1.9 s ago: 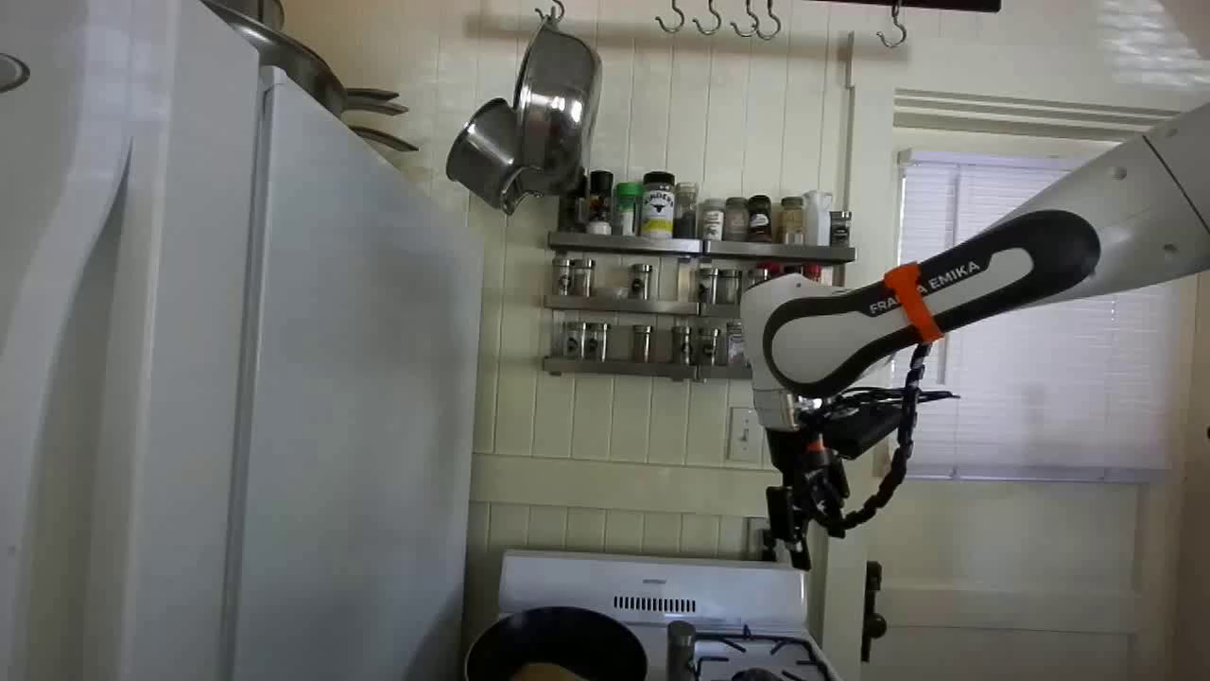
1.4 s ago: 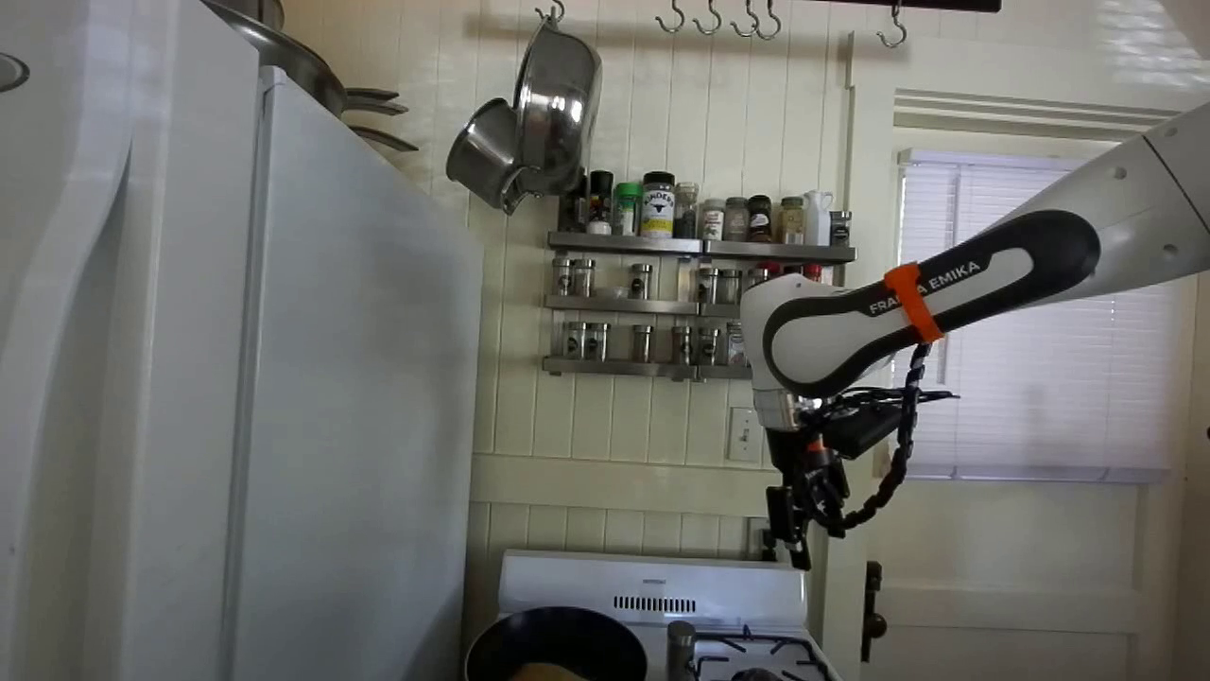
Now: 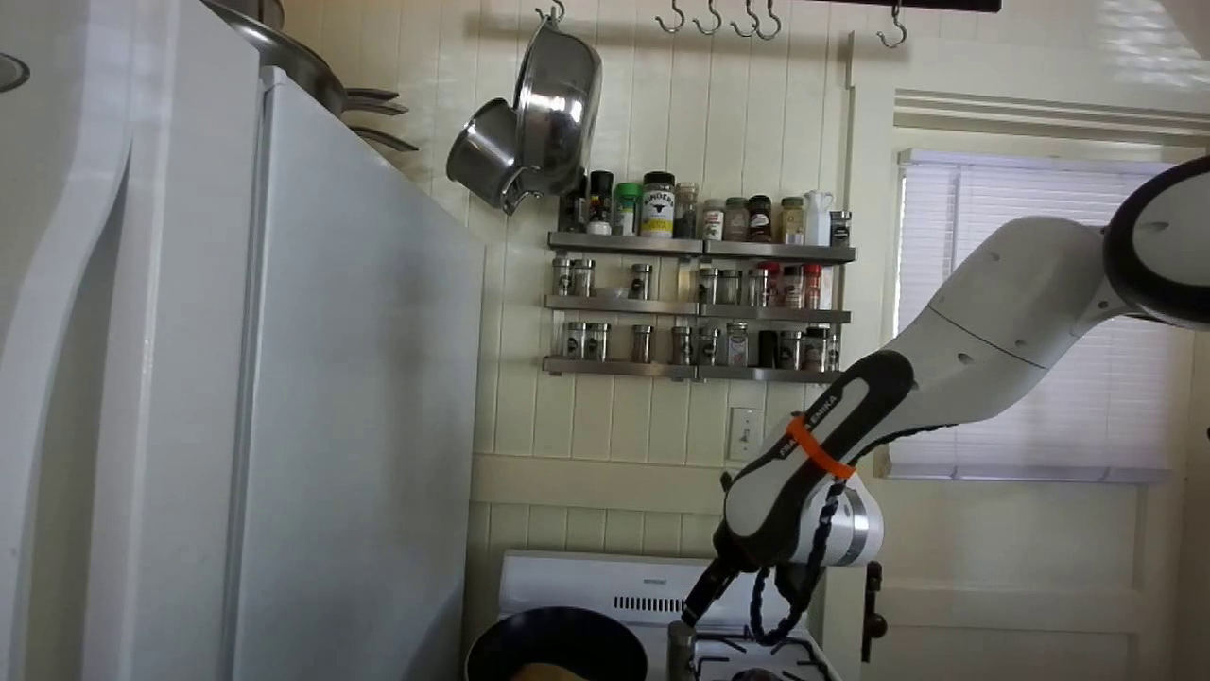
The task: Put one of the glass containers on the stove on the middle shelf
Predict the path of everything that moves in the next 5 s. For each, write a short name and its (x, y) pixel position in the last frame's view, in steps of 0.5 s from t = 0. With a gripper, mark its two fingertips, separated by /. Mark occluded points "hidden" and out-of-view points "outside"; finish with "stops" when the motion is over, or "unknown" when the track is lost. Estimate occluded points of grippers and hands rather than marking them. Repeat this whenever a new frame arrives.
gripper: (712, 591)/(688, 621) (706, 596)/(682, 626) (694, 594)/(671, 625) (705, 592)/(682, 623) (711, 610)/(689, 640) (706, 628)/(686, 658) (698, 640)/(678, 670) (693, 644)/(673, 673) (693, 650)/(674, 679) (688, 656)/(676, 674) (684, 657)/(674, 674)

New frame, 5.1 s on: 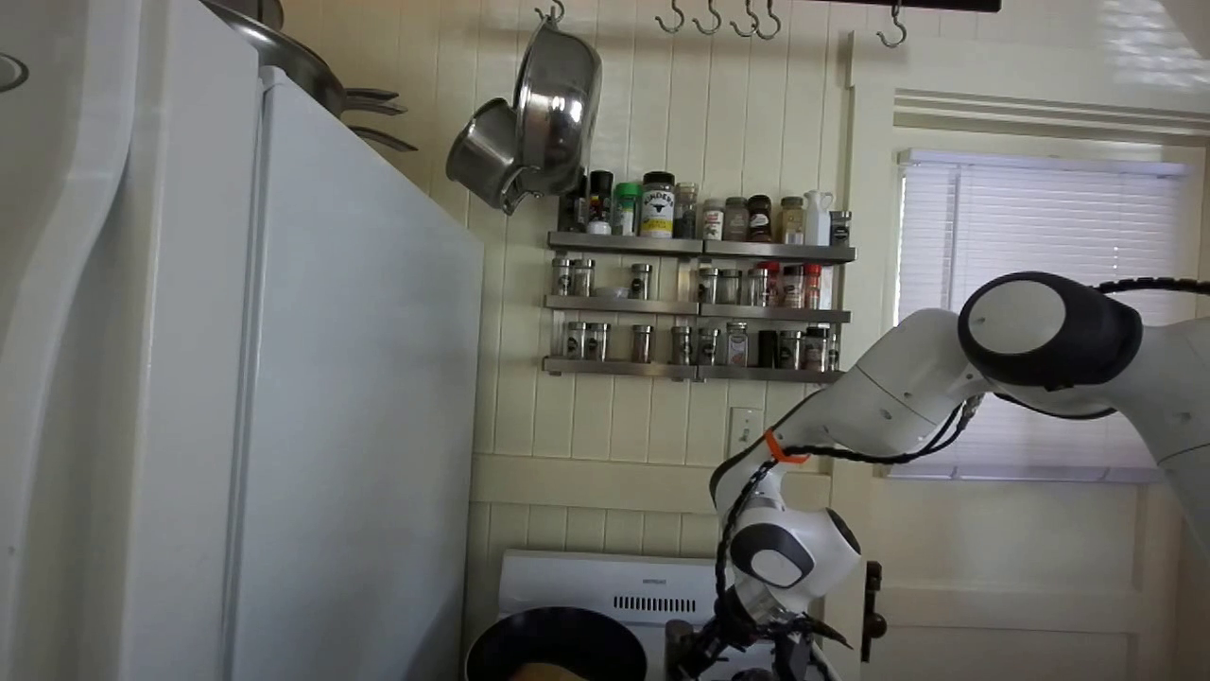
glass spice jar with metal lid: (679, 653) (679, 653) (679, 653) (680, 651) (681, 654) (682, 625) (707, 559) (716, 454) (702, 384) (694, 348) (687, 318)
gripper: (685, 657)/(674, 676) (688, 654)/outside (684, 660)/outside (678, 653)/(664, 671) (675, 659)/(663, 674) (679, 641)/(665, 654) (714, 566)/(692, 571) (726, 463)/(702, 464) (710, 385)/(686, 385) (703, 376)/(680, 378) (693, 312)/(672, 316)

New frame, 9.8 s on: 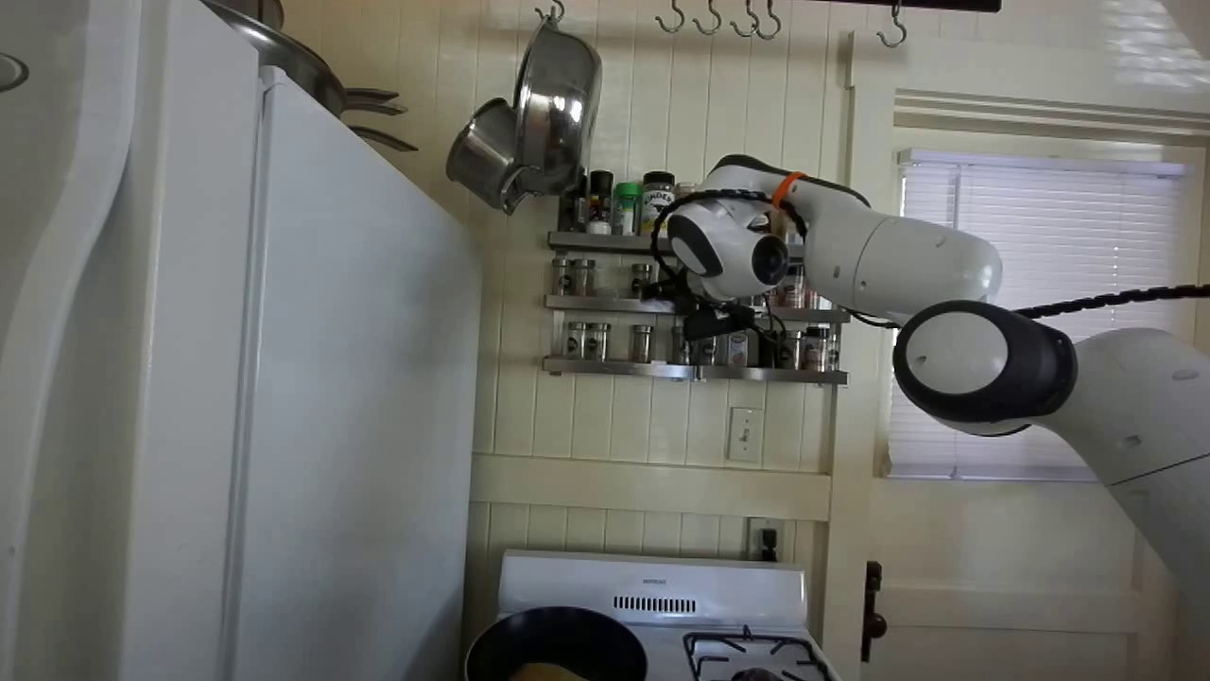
gripper: (686, 286)/(649, 294) (689, 289)/(652, 296) (694, 291)/(656, 296) (695, 297)/(656, 301) (709, 303)/(668, 308) (700, 299)/(662, 302) (688, 301)/(673, 301) (672, 297)/(671, 297) stops

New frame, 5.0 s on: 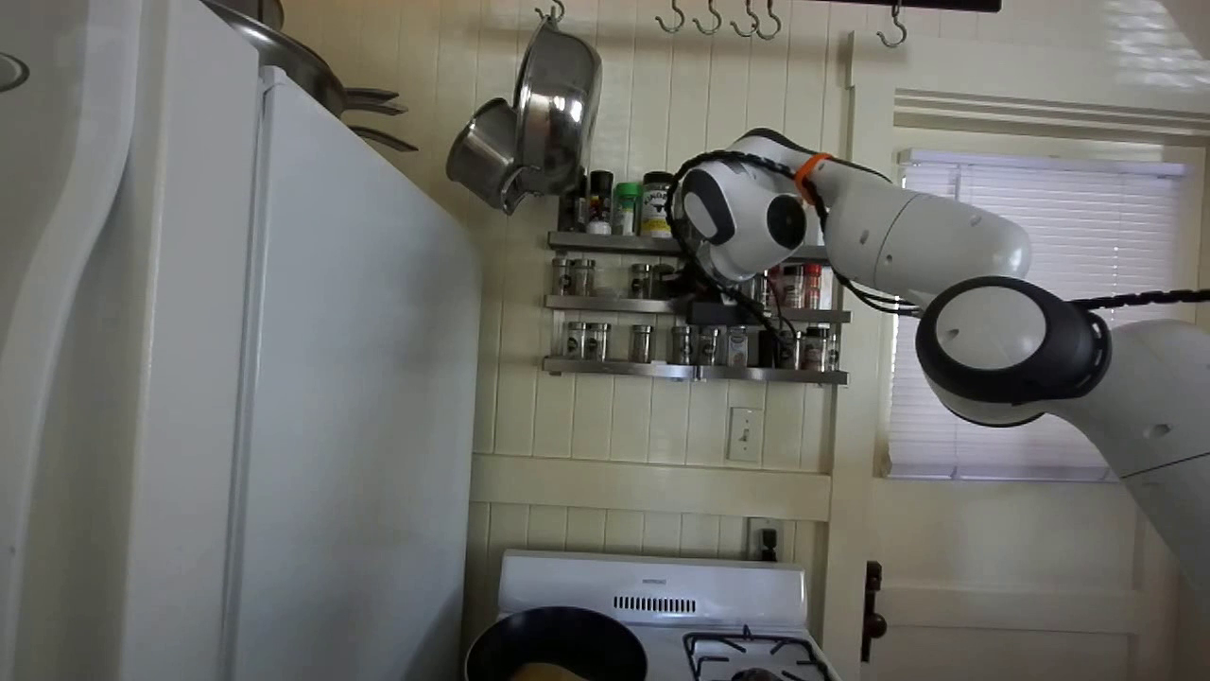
gripper: (672, 293)/(672, 293) (670, 288)/(669, 288) (665, 286)/(665, 286) (663, 286)/(662, 286) (661, 286)/(661, 286) (662, 295)/(661, 294) (656, 296)/(656, 296) (637, 299)/(637, 299) (644, 297)/(644, 297) (660, 287)/(652, 297) (668, 261)/(651, 294)

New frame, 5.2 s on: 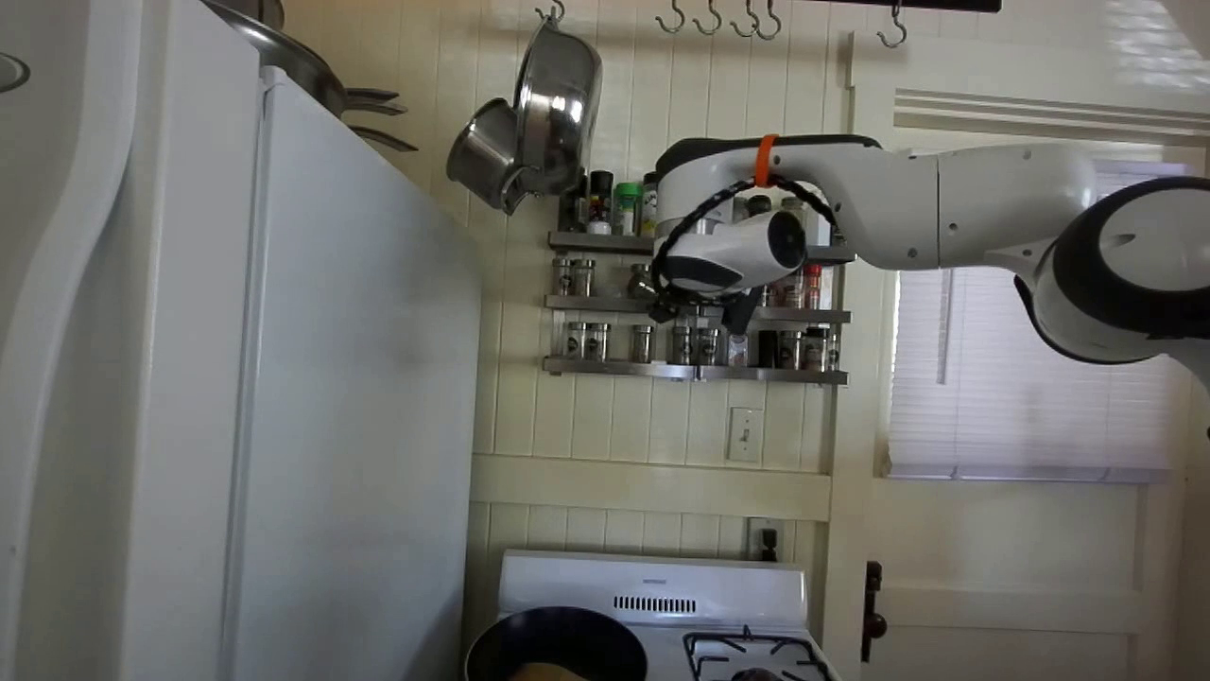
gripper: (669, 268)/(650, 307) (668, 269)/(650, 309) (660, 280)/(640, 318) (646, 277)/(627, 315) (649, 269)/(632, 308) (647, 267)/(633, 302) (644, 267)/(631, 300) (642, 271)/(632, 300) (639, 276)/(631, 298) (647, 260)/(639, 282) (654, 255)/(645, 277)

